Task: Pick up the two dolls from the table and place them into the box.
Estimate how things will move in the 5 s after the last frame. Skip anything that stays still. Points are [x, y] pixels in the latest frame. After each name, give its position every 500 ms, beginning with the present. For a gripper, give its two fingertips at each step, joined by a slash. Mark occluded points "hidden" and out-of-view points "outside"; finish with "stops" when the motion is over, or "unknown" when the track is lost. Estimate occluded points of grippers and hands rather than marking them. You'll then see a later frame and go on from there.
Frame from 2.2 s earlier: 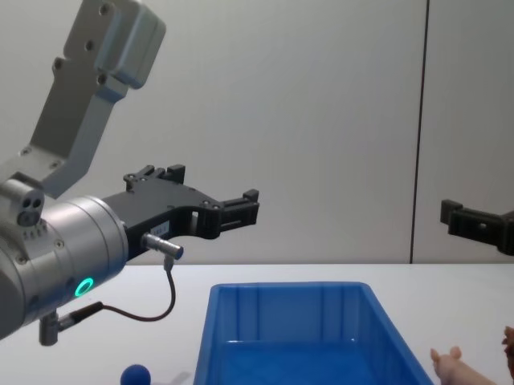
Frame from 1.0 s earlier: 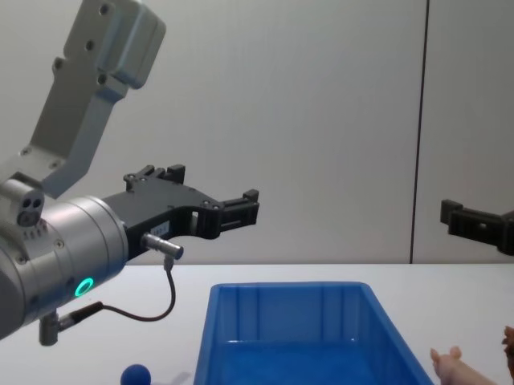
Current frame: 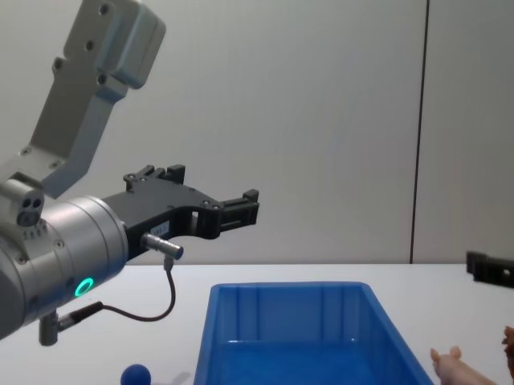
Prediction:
brown toy lion: [510, 353] [510, 353] [510, 353] [510, 353] [508, 347] [500, 314] [471, 258] [362, 310] [276, 352] stops
right gripper: [473, 257]/[512, 242] outside outside outside outside outside [465, 274]/[487, 265] [378, 278]/[417, 265] [306, 285]/[363, 266] [355, 294]/[423, 274] [416, 308]/[486, 288]

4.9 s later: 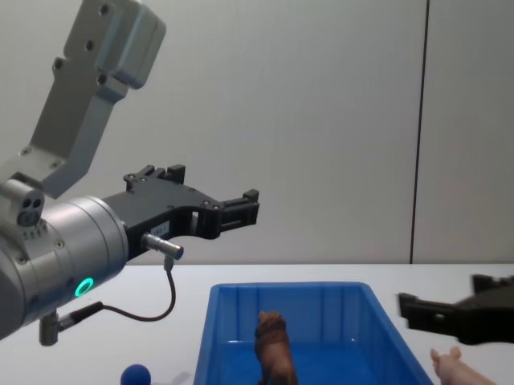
pink toy pig: [459, 372] [459, 372] [459, 372] [459, 372] [463, 365] [449, 329] [397, 288] [340, 317] [312, 363] stops
right gripper: [405, 300]/[479, 281] [459, 338]/[512, 319] outside outside outside [445, 352]/[488, 341] [391, 308]/[433, 296] [341, 304]/[390, 288] [346, 308]/[405, 289] [401, 307]/[450, 289] [457, 306]/[496, 289]

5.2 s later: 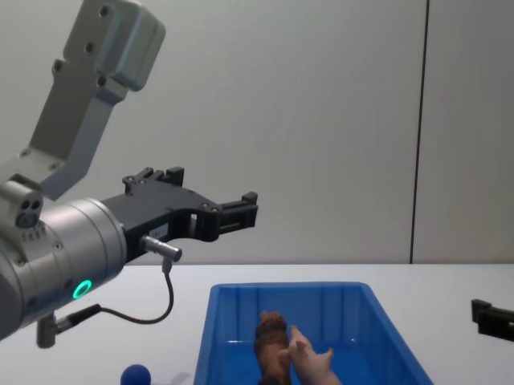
blue gourd-shaped toy: [136, 377] [136, 377] [136, 377] hidden hidden [136, 377] [142, 376] [151, 342] [191, 282] [236, 271] [285, 292]
left gripper: [177, 172]/[251, 197] [138, 208]/[212, 232] [85, 274]/[161, 292] [81, 320]/[156, 336] [87, 353]/[155, 367] [108, 368]/[160, 380] [125, 371]/[155, 379] [135, 320]/[160, 327] [174, 260]/[196, 268] [215, 230]/[240, 241] [257, 219]/[290, 234]
right gripper: [479, 306]/[512, 289] [490, 306]/[512, 289] [494, 306]/[512, 289] stops

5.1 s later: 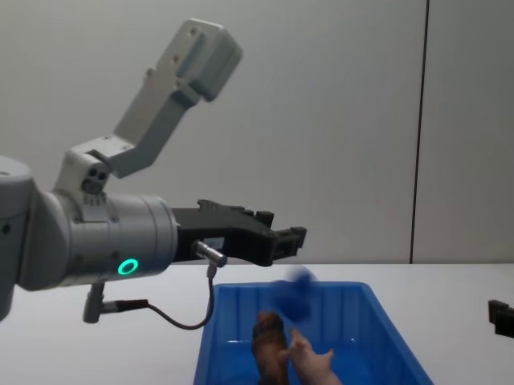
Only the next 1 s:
blue gourd-shaped toy: [295, 297] [346, 362] [328, 365]
left gripper: [266, 217]/[300, 233] [263, 213]/[320, 243] [264, 212]/[325, 245]

